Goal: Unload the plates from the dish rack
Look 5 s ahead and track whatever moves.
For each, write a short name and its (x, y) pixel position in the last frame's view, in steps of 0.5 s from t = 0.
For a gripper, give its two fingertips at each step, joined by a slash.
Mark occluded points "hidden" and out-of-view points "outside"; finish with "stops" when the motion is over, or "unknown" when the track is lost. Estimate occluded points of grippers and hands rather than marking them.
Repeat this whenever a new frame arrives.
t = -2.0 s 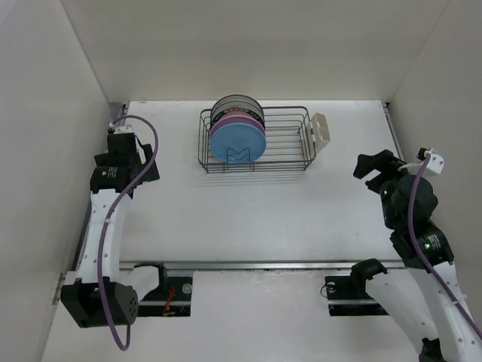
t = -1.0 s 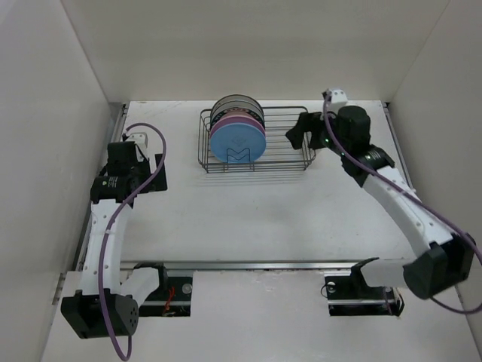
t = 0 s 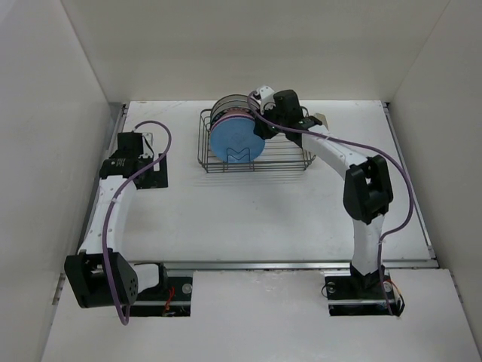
blue plate: (237, 140) (238, 140) (237, 136) (230, 143) (238, 201) (241, 217) stops
pink plate: (236, 134) (236, 137) (239, 142) (239, 142) (239, 142) (239, 142) (239, 140) (238, 129) (237, 117) (229, 173) (241, 202)
robot's left gripper: (131, 185)/(162, 184) (133, 182)/(163, 181) (133, 181)/(164, 180) (139, 177)/(169, 177) (168, 138)/(193, 146) (210, 131)/(226, 141) (213, 132)/(214, 133) (210, 126)/(212, 127) (205, 112)/(207, 113) (202, 171)/(204, 172) (218, 193)/(220, 196)
robot's right gripper: (254, 132)/(257, 130) (260, 131)/(260, 130) (261, 118)/(262, 117) (257, 129)/(258, 128) (265, 209)/(266, 208) (265, 210)/(271, 206) (265, 207)/(272, 203) (261, 197)/(268, 193) (262, 188)/(269, 184) (294, 144)/(307, 140) (288, 158)/(304, 154)

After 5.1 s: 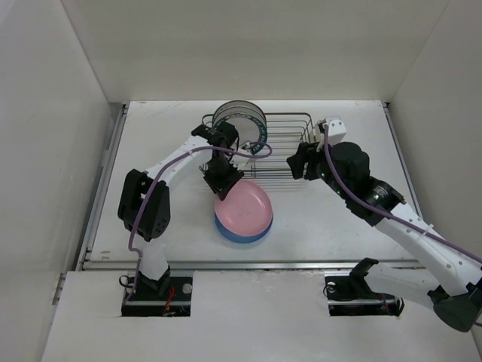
pink plate: (243, 208) (244, 215) stops
white plate with green lettered rim: (240, 135) (240, 135) (240, 135) (239, 134) (236, 130) (240, 126) (248, 117) (245, 119) (235, 132) stops
white plate with thin dark outline pattern: (240, 129) (240, 129) (240, 129) (238, 128) (234, 125) (237, 124) (244, 117) (242, 119) (234, 128) stops
robot's left gripper: (217, 193)/(223, 199) (211, 174)/(221, 185) (180, 151)/(200, 159) (194, 155)/(204, 156) (200, 157)/(201, 157) (200, 159)/(202, 159) stops
robot's right gripper: (288, 158)/(306, 153) (272, 142)/(294, 137) (255, 123)/(270, 118) (256, 121)/(261, 119) (256, 122)/(258, 122) (262, 120)/(264, 119) (269, 113)/(271, 112) (265, 113)/(267, 112) (249, 129)/(258, 121) (249, 124)/(255, 120) (245, 117)/(248, 115)

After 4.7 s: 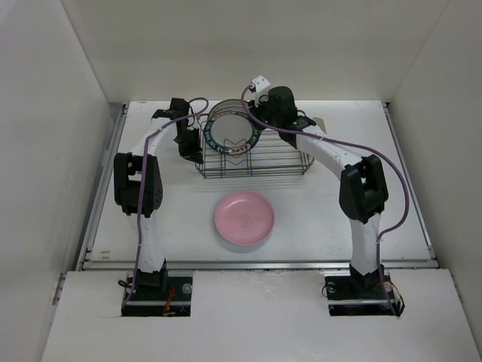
white plate with green lettered rim: (232, 133) (232, 132) (232, 132) (237, 123) (247, 113) (289, 143) (307, 192) (311, 206) (313, 204) (314, 208) (314, 209)
robot's right gripper: (249, 119)/(251, 117) (243, 123)/(247, 121) (246, 128)/(250, 126) (254, 113)/(257, 112) (266, 107)/(267, 107) (308, 143)/(309, 143) (326, 215)/(327, 216) (332, 213)/(332, 214) (326, 208)/(333, 218) (330, 203)/(346, 224) (301, 148)/(326, 150)

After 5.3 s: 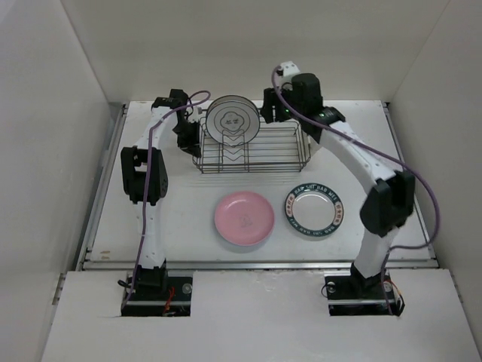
white plate with thin dark outline pattern: (233, 124) (233, 124) (226, 119) (226, 117) (238, 90) (274, 121) (300, 200) (315, 207) stops
plate with orange sunburst: (233, 118) (233, 118) (233, 118) (235, 120) (234, 119) (233, 117) (233, 117) (233, 117) (233, 117) (231, 116) (222, 109)
robot's right gripper: (261, 112)/(276, 107) (248, 120)/(260, 114) (246, 111)/(248, 110) (246, 114)/(246, 114) (262, 89)/(263, 89) (299, 123)/(300, 123) (321, 209)/(322, 210) (327, 206)/(342, 223) (327, 165)/(344, 179) (260, 105)/(280, 101) (244, 114)/(245, 114)

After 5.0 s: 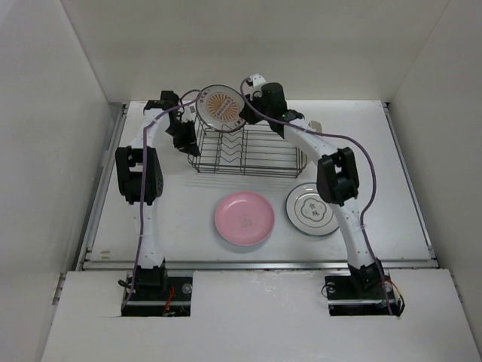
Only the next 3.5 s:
plate with orange sunburst: (221, 109) (242, 76) (282, 139) (320, 198) (317, 204) (314, 206) stops
robot's left gripper: (198, 155)/(200, 155) (201, 155)/(203, 154) (203, 155)/(205, 154) (198, 158)/(207, 154) (187, 148)/(201, 145) (155, 135)/(178, 132) (103, 143)/(128, 130) unknown
robot's right gripper: (243, 114)/(243, 114) (260, 82)/(261, 82) (299, 118)/(300, 118) (328, 216)/(329, 217) (320, 212)/(338, 229) (371, 153)/(390, 175) (467, 174)/outside unknown

